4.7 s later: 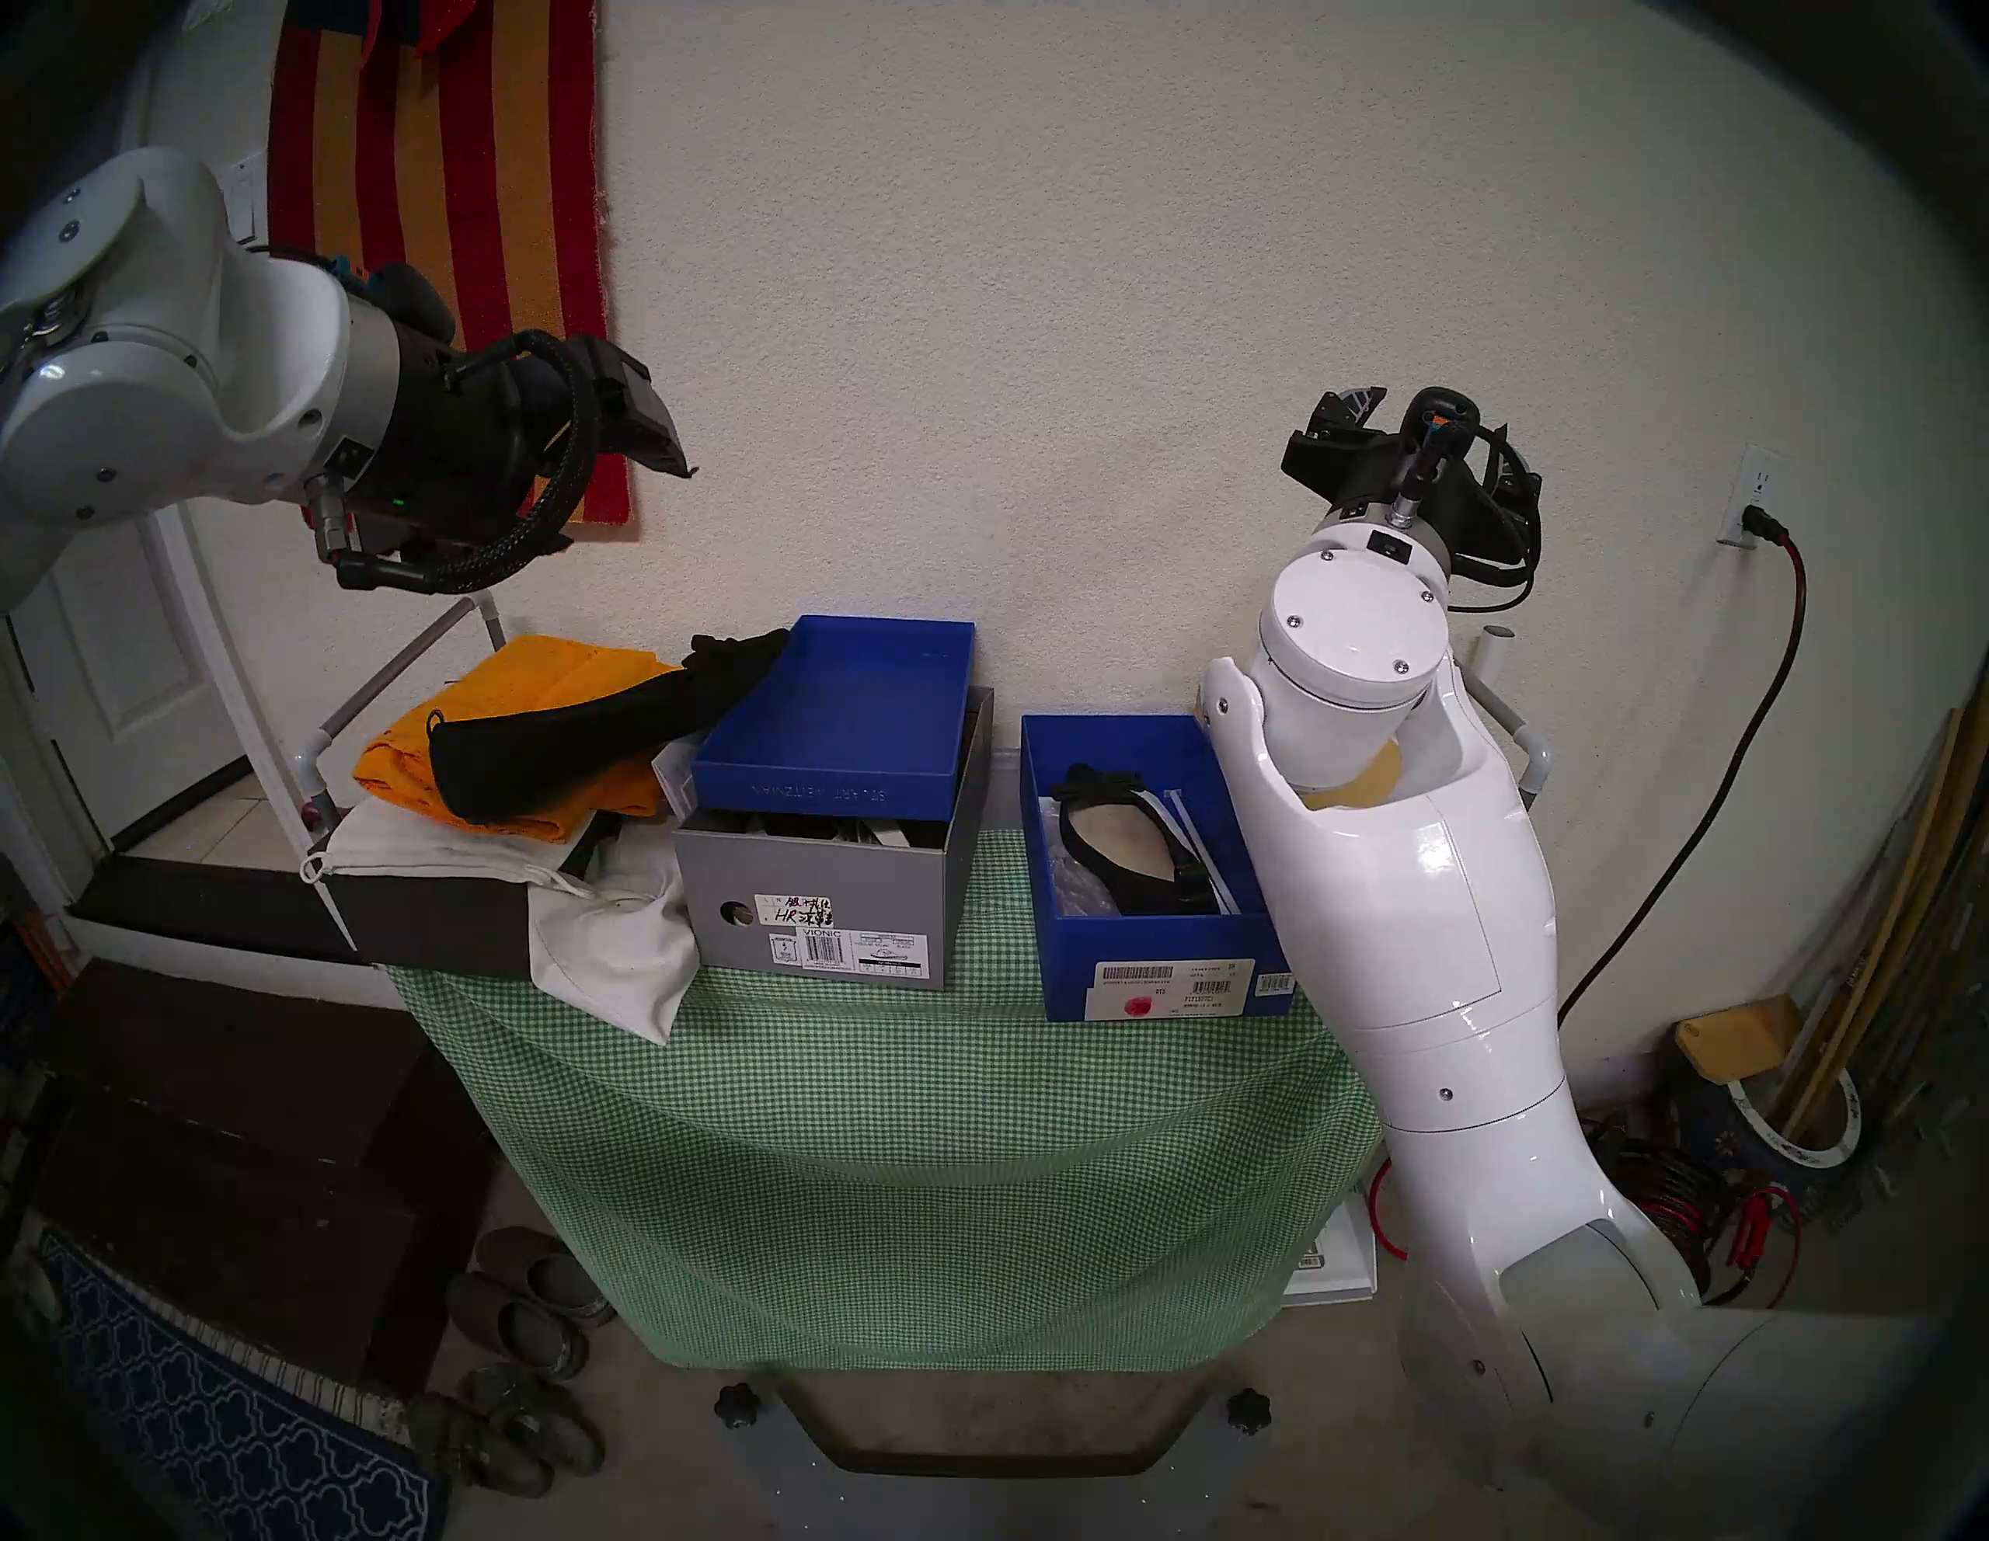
black flat shoe with bow: [594, 733] [594, 733] [594, 733] [594, 733] [594, 733] [594, 733] [594, 733] [594, 733] [591, 743] [572, 718] [627, 625]
robot's left gripper: [560, 532]/[676, 466] [552, 595]/[653, 540] [596, 658]/[684, 614] [618, 655]/[703, 624] [665, 659]/[750, 636] [699, 682]/[781, 660] [666, 706]/[748, 684] [701, 696]/[781, 673] [723, 706]/[729, 705] [679, 658]/[682, 657] [654, 550]/[657, 549]

